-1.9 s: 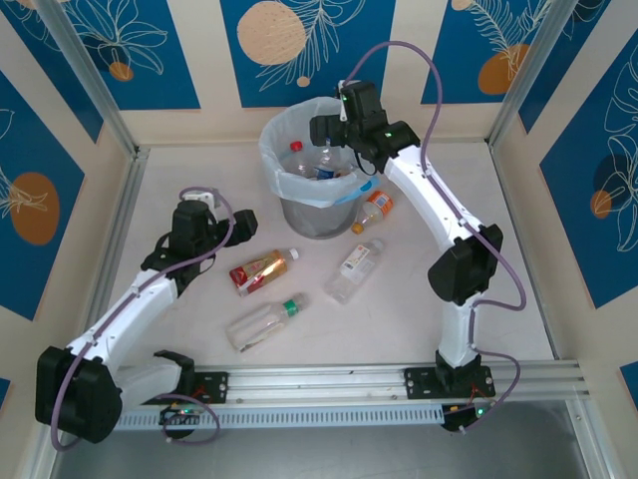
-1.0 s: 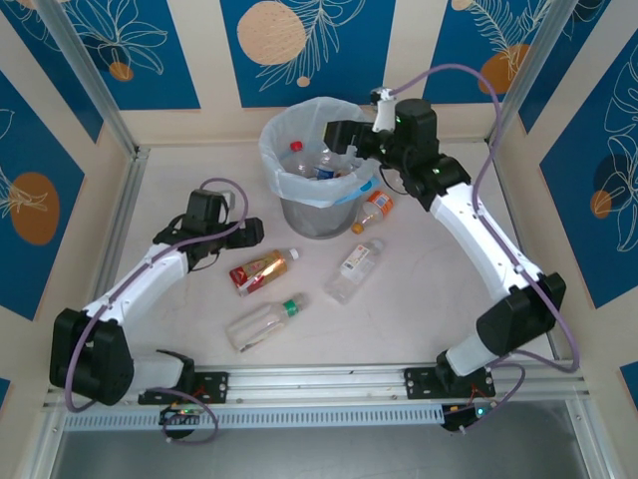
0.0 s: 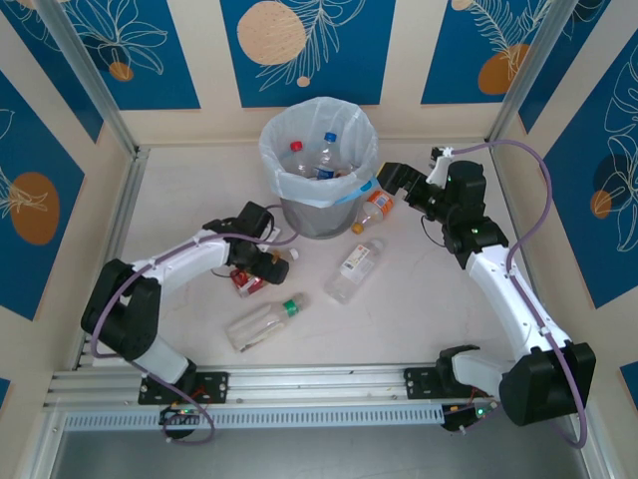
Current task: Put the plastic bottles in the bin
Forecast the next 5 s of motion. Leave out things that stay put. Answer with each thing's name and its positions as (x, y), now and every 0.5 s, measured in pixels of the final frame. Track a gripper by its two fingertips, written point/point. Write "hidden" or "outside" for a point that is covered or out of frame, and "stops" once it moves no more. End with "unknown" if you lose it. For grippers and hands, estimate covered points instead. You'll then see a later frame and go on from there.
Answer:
red and gold labelled bottle: (261, 271) (261, 271) (261, 271) (260, 268) (246, 251) (233, 229) (231, 194) (232, 143) (266, 109) (300, 124) (323, 162)
robot's left gripper: (249, 261)/(279, 275) (249, 267)/(276, 281) (254, 270)/(273, 281) (253, 267)/(271, 277) (234, 250)/(254, 256) (226, 230)/(249, 230) (223, 195)/(246, 194) (218, 142)/(243, 142) (262, 98)/(285, 105) (297, 117)/(315, 126) (308, 137)/(330, 156)
robot's right gripper: (382, 169)/(406, 181) (379, 167)/(402, 180) (378, 168)/(401, 180) (375, 167)/(398, 180) (375, 166)/(398, 179) (376, 165)/(400, 177) (379, 174)/(404, 184) (382, 184)/(410, 192) (385, 191)/(415, 199) (390, 195)/(422, 203) (392, 197)/(424, 204)

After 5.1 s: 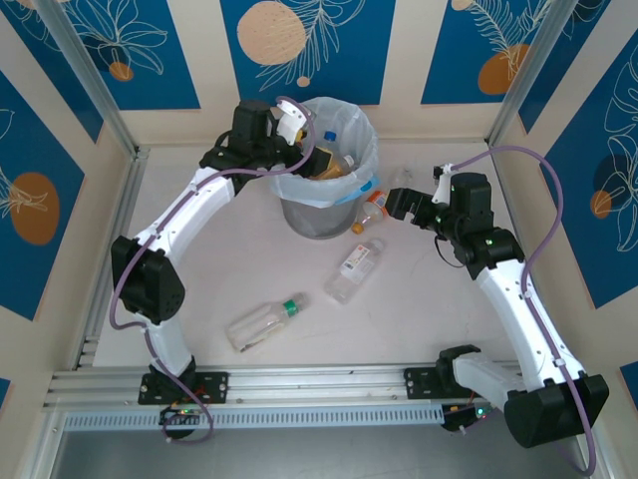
clear bottle with white label: (354, 271) (354, 271) (354, 271) (354, 271) (354, 271) (357, 272) (360, 272) (363, 272) (367, 271) (374, 261) (379, 245)
robot's left gripper: (308, 136)/(331, 155) (302, 139)/(328, 158) (272, 156)/(303, 170) (224, 190)/(261, 190) (214, 201)/(251, 199) (214, 203)/(251, 200) (218, 206)/(254, 203) (219, 207)/(255, 204) (221, 207)/(257, 204) (228, 208)/(263, 205) (234, 207)/(268, 203)
robot's right gripper: (392, 197)/(424, 204) (392, 197)/(423, 210) (385, 215)/(413, 235) (369, 240)/(397, 262) (345, 252)/(376, 269) (349, 264)/(376, 275) (352, 267)/(379, 274) (354, 267)/(375, 273) (359, 265)/(381, 272) (367, 254)/(389, 261) (371, 237)/(394, 246)

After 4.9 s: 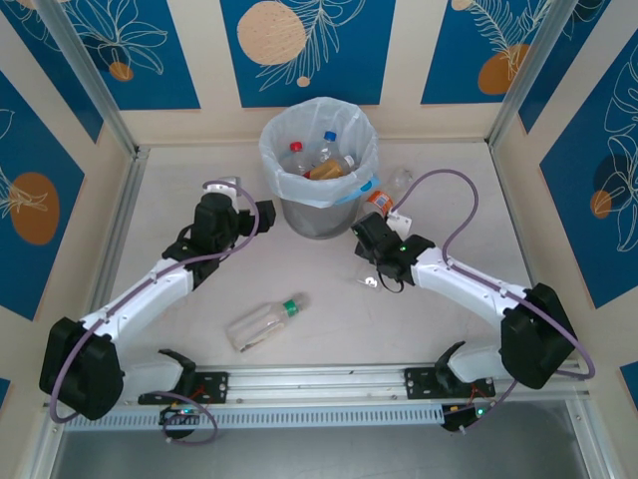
clear bottle with white label: (378, 250) (385, 225) (392, 174) (372, 136) (353, 99) (339, 122) (328, 134) (317, 147) (308, 157) stops
robot's left gripper: (232, 207)/(266, 204) (233, 205)/(266, 200) (233, 210)/(266, 205) (227, 211)/(261, 205) (214, 213)/(249, 206) (218, 216)/(252, 212) (235, 226)/(267, 229) (237, 236)/(270, 241) (242, 264)/(275, 268) (242, 283)/(276, 296) (241, 296)/(272, 317)
robot's right gripper: (370, 242)/(392, 251) (374, 217)/(398, 223) (378, 167)/(402, 171) (363, 119)/(386, 119) (338, 99)/(359, 94) (326, 119)/(345, 109) (307, 132)/(334, 111) (311, 127)/(342, 109) (329, 137)/(362, 129) (368, 167)/(402, 169) (387, 181)/(422, 187)

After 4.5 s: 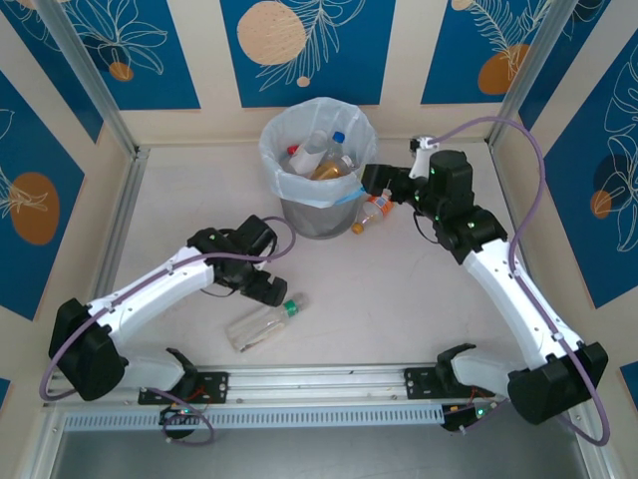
clear bottle with green neck band: (264, 322) (265, 324) (266, 325) (269, 323) (275, 320) (298, 301) (324, 279) (348, 250) (363, 221) (352, 185) (337, 126)
robot's left gripper: (242, 283)/(276, 297) (240, 296)/(271, 317) (251, 313)/(277, 338) (260, 322)/(278, 341) (266, 316)/(280, 331) (289, 299)/(303, 313) (318, 274)/(331, 288) (348, 247)/(361, 261) (361, 215)/(374, 231) (346, 178)/(361, 194) (333, 115)/(350, 128)
robot's right gripper: (368, 168)/(403, 170) (387, 181)/(422, 188) (394, 196)/(429, 205) (396, 199)/(431, 208) (397, 199)/(432, 208) (399, 200)/(434, 210) (403, 200)/(437, 212) (399, 196)/(430, 206) (397, 195)/(429, 204) (397, 191)/(428, 197) (400, 194)/(432, 199)

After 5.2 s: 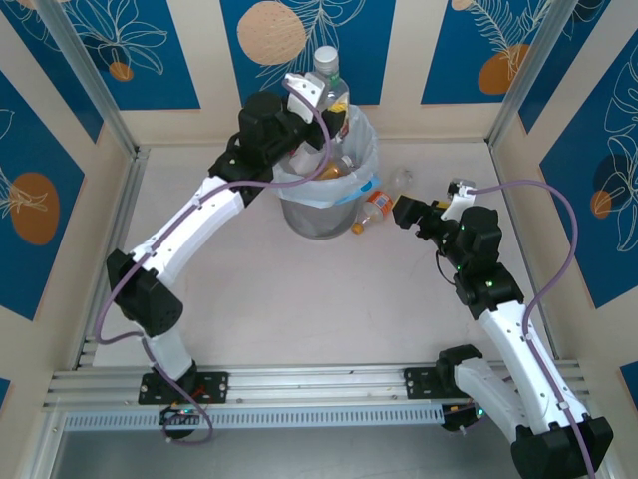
clear bottle with green neck band: (330, 100) (330, 107) (330, 114) (329, 120) (329, 130) (327, 144) (331, 150) (340, 151) (349, 152) stops
robot's left gripper: (323, 93)/(341, 105) (321, 99)/(335, 116) (321, 106)/(330, 132) (317, 100)/(329, 132) (320, 103)/(333, 135) (331, 129)/(338, 157) (312, 113)/(333, 147) (266, 134)/(301, 153) (209, 175)/(251, 179) (191, 202)/(233, 199) (189, 206)/(230, 202)
robot's right gripper: (401, 196)/(433, 202) (404, 197)/(436, 204) (406, 196)/(438, 204) (407, 196)/(439, 204) (408, 198)/(440, 207) (407, 198)/(438, 209) (405, 194)/(435, 209) (400, 187)/(428, 205) (391, 176)/(414, 194) (379, 184)/(401, 199) (381, 193)/(397, 203)

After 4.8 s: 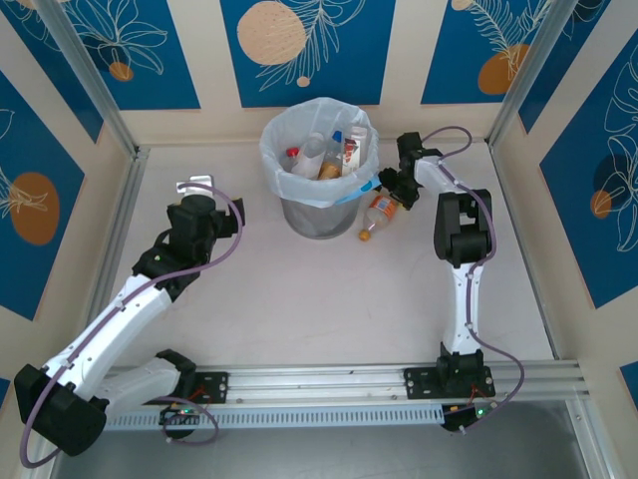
bottle with orange label and cap: (387, 204) (396, 198) (405, 193) (402, 177) (380, 145) (358, 113) (337, 104) (324, 128) (323, 140) stops
robot's left gripper: (189, 204)/(231, 201) (189, 207)/(230, 202) (190, 208)/(230, 203) (203, 207)/(242, 205) (197, 209)/(236, 204) (195, 214)/(233, 207) (199, 215)/(237, 208) (198, 216)/(236, 209) (201, 217)/(239, 211) (176, 214)/(215, 206) (153, 239)/(189, 228)
robot's right gripper: (378, 192)/(398, 203) (389, 199)/(405, 208) (401, 187)/(417, 197) (417, 159)/(434, 171) (427, 138)/(445, 150) (378, 83)/(398, 86) (318, 76)/(338, 78) (308, 115)/(328, 116) (300, 117)/(334, 115) (354, 121)/(392, 120) (428, 190)/(462, 201)

